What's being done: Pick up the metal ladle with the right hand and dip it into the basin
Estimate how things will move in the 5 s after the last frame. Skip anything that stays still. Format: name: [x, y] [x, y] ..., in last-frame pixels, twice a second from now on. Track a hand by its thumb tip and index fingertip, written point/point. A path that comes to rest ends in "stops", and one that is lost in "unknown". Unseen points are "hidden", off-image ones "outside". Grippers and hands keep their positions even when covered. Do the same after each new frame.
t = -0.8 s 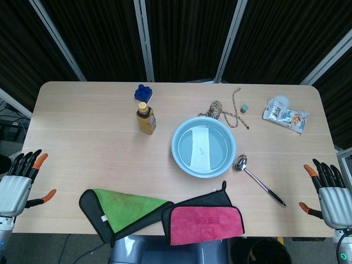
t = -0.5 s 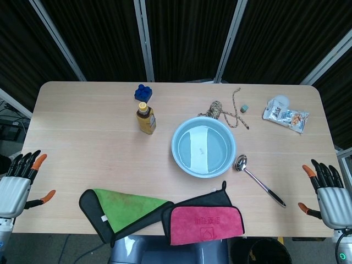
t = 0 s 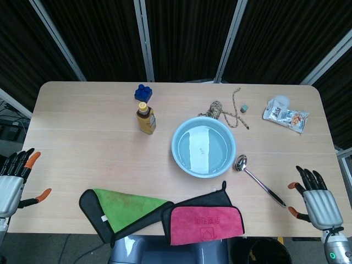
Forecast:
metal ladle: [259, 181] [259, 181] [259, 181] [259, 181] [259, 181] [259, 181] [258, 182] [257, 183] [257, 184] [260, 182] [274, 178]
left hand: [51, 189]/[40, 153] [52, 188]/[42, 151] [53, 185]/[44, 149] [53, 183]/[44, 147] [54, 183]/[44, 147] [55, 184]/[46, 148] [56, 185]/[48, 149] [56, 184]/[48, 148] [55, 183]/[47, 148] [55, 184]/[46, 149] [57, 187]/[50, 151]
right hand: [289, 207]/[289, 187] [267, 208]/[266, 194] [256, 198]/[255, 184] [260, 193]/[259, 178] [261, 192]/[261, 177] [260, 192]/[261, 179] [259, 192]/[260, 181] [259, 189]/[260, 183] [259, 186]/[260, 183] [264, 185]/[265, 182] [278, 182]/[279, 179]

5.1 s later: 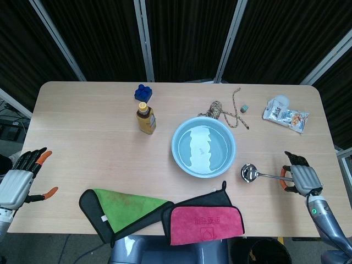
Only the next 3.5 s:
metal ladle: [277, 177] [283, 169] [279, 160] [260, 157] [240, 157] [229, 163] [227, 162] [227, 157]
left hand: [57, 188]/[51, 152] [58, 187]/[51, 151] [56, 187]/[49, 151] [55, 188]/[47, 151] [53, 186]/[45, 150] [48, 185]/[39, 148] [42, 183]/[31, 146] [44, 185]/[33, 147]
right hand: [281, 181]/[282, 178] [286, 172]/[287, 169] [281, 162]/[282, 160] [262, 159]/[263, 156] [244, 159]/[245, 156] [236, 164]/[236, 161] [233, 164]/[234, 161] [233, 159]/[234, 156]

